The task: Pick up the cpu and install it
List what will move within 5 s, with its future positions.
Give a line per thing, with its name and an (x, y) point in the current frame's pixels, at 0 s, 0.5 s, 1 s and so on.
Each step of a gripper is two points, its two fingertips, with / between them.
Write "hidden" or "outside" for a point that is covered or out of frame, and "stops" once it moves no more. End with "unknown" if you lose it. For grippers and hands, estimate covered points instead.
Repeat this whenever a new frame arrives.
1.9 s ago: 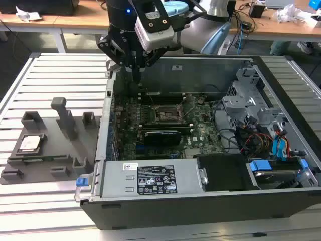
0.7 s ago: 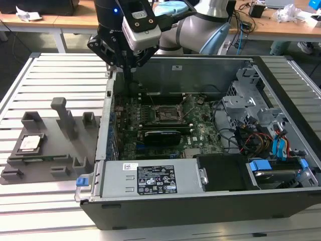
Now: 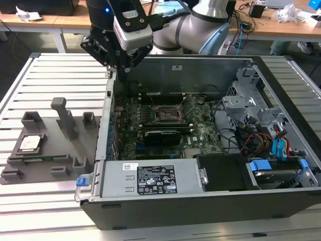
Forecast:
gripper: (123, 82)/(123, 82) (120, 82)/(119, 82) (117, 82)/(116, 82) (115, 82)/(114, 82) (113, 82)/(112, 82) (109, 82)/(109, 82) (106, 82)/(105, 82) (103, 82)/(103, 82) (100, 82)/(100, 82) (97, 82)/(96, 82) (93, 83)/(93, 82)

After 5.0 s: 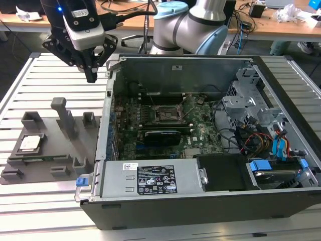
gripper: (93, 83)/(93, 82) (90, 83)/(90, 83) (87, 83)/(87, 83) (84, 83)/(84, 83) (81, 83)/(81, 83) (78, 83)/(77, 83) (73, 83)/(73, 83) (71, 83)/(70, 83) (68, 83)/(68, 83) (65, 83)/(65, 83) (62, 83)/(61, 83)

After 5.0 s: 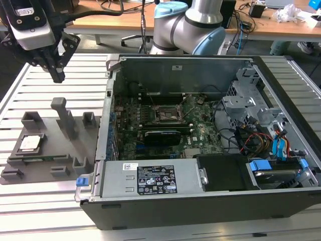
gripper: (62, 83)/(61, 83) (59, 83)/(58, 83) (56, 83)/(56, 83) (53, 83)/(53, 83) (49, 83)/(49, 83) (46, 83)/(46, 83) (42, 83)/(42, 83) (37, 83)/(37, 83) (32, 83)/(32, 83) (29, 83)/(28, 83) (25, 83)/(24, 83)

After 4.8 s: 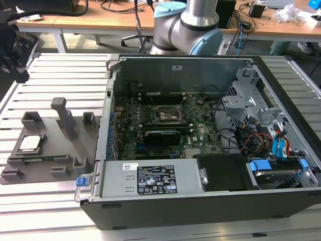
gripper: (26, 83)/(26, 83) (23, 83)/(22, 83) (19, 84)/(19, 84) (16, 84)/(15, 84) (12, 84)/(12, 84) (6, 84)/(6, 84) (2, 84)/(2, 84) outside outside outside outside

